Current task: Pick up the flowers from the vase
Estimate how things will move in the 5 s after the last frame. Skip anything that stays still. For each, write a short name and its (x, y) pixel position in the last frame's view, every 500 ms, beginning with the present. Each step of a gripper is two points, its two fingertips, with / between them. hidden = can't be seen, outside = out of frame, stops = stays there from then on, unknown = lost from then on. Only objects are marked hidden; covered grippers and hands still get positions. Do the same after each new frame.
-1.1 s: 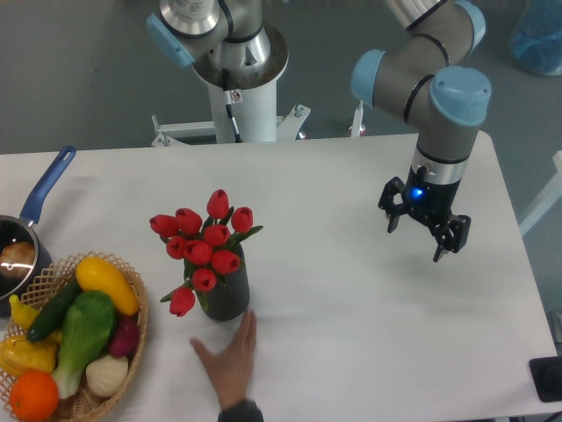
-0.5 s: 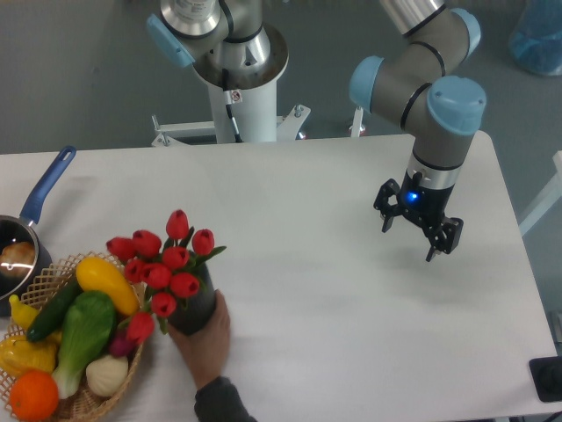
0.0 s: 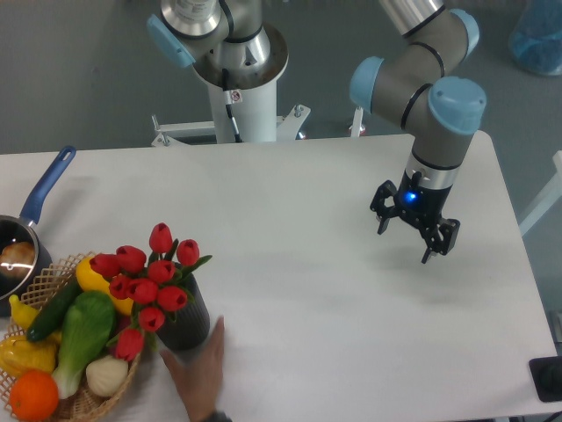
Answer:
red tulip bouquet: (150, 288) (150, 288) (150, 288) (150, 288) (146, 289) (138, 292) (138, 295) (144, 279) (150, 254) (156, 226) (182, 198)
gripper: (424, 257)/(384, 230) (409, 274)/(364, 247) (332, 281)/(285, 246) (238, 281)/(200, 239) (191, 295)/(159, 249) (156, 280)/(156, 280) (160, 278)/(160, 278) (163, 263)/(163, 263) (167, 238)/(167, 238) (174, 213)/(174, 213) (184, 188)/(184, 188)

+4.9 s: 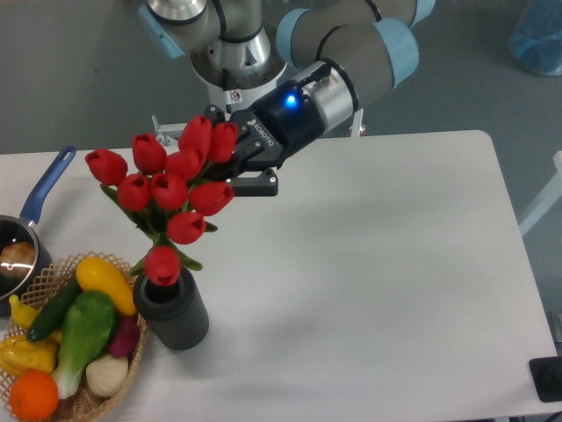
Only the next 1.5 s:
red tulip bouquet: (164, 200) (245, 188) (356, 222) (401, 241)
gripper: (177, 192)/(177, 192) (248, 185)/(248, 185) (359, 213)/(359, 213) (406, 220)/(406, 220)

